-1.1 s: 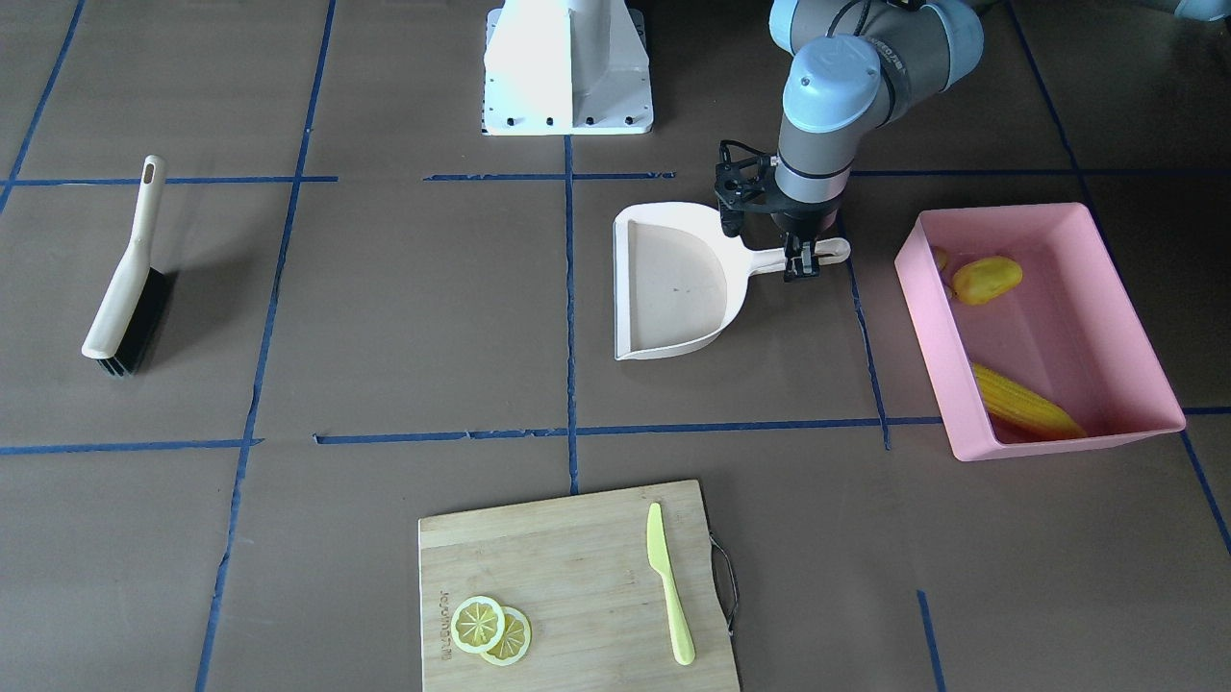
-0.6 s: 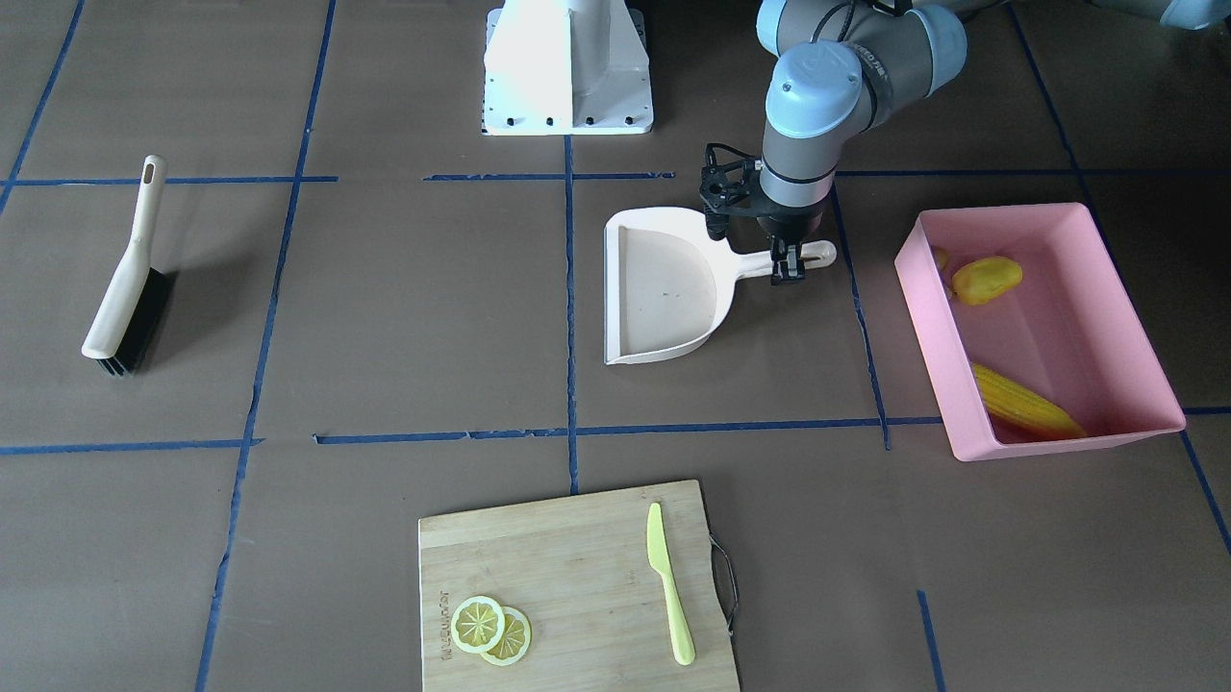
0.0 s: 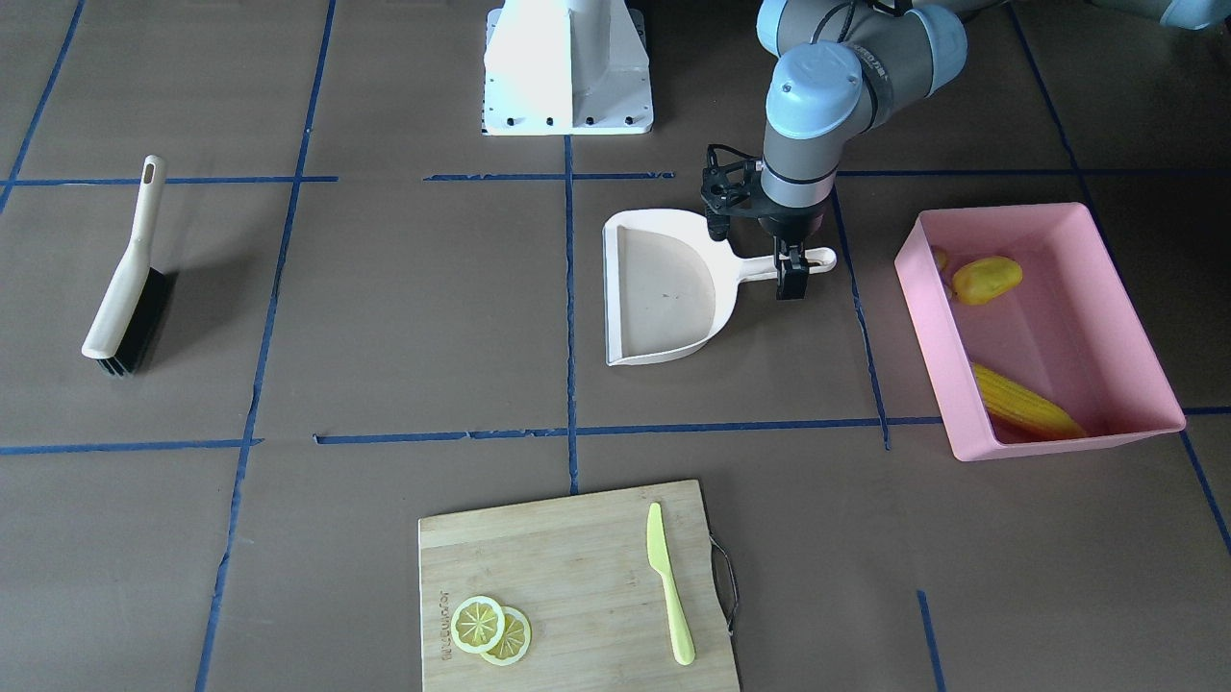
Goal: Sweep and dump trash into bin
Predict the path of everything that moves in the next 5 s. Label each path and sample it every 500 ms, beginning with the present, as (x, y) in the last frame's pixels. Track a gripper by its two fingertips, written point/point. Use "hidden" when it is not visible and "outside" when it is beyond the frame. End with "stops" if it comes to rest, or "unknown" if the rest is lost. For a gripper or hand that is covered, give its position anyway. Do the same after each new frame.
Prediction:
robot's left gripper: (785, 298)/(777, 241) (823, 280)/(804, 222) (968, 264)/(908, 212) (1113, 297)/(1026, 262) outside/(1207, 270) outside stops

